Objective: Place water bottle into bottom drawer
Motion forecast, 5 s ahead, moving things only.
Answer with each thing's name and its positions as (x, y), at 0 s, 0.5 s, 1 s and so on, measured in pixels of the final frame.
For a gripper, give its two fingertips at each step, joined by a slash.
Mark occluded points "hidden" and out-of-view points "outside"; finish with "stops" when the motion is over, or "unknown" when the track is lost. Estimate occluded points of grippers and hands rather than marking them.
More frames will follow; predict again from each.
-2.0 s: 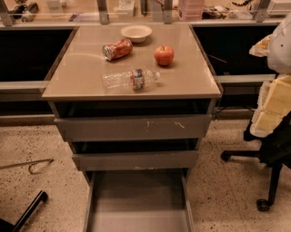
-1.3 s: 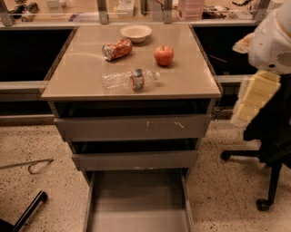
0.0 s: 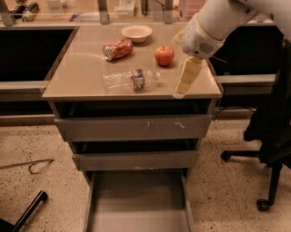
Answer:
clear plastic water bottle: (130, 79) (130, 79) (130, 79) (130, 79) (130, 80) (129, 81) (129, 82) (137, 82) (146, 83) (150, 85) (147, 89)
robot gripper with yellow fingers: (177, 97)/(173, 40) (157, 97)/(149, 45) (141, 96)/(130, 49) (137, 94)/(126, 52) (134, 93)/(125, 58) (132, 92)/(126, 65) (130, 92)/(127, 72) (136, 93)/(135, 73) (142, 94)/(143, 73) (145, 97)/(147, 75) (141, 101)/(145, 78)

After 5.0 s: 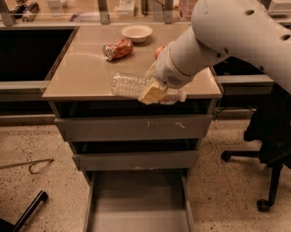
clear plastic water bottle: (147, 89) (150, 119) (153, 148) (149, 156) (135, 180) (125, 196) (124, 197) (120, 196) (115, 198) stops
robot gripper with yellow fingers: (141, 101)/(145, 78) (144, 129)/(147, 108) (146, 158)/(149, 138) (142, 166)/(146, 146) (129, 189)/(134, 171) (120, 205)/(124, 188) (118, 205)/(124, 188) (115, 204)/(120, 189) (110, 206)/(115, 192) (109, 204)/(115, 192) (108, 204)/(114, 192)

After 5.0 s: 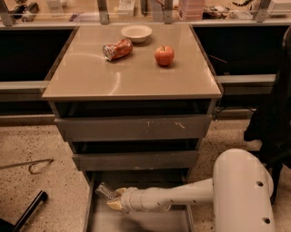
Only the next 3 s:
clear plastic water bottle: (114, 198) (115, 199) (121, 202) (122, 204) (122, 206) (120, 208) (118, 210)
robot gripper with yellow fingers: (108, 204)/(114, 192) (110, 205)/(116, 194) (115, 207)/(122, 196) (115, 209)/(123, 198) (116, 210)/(124, 199) (114, 214)/(126, 196) (112, 218)/(128, 192)

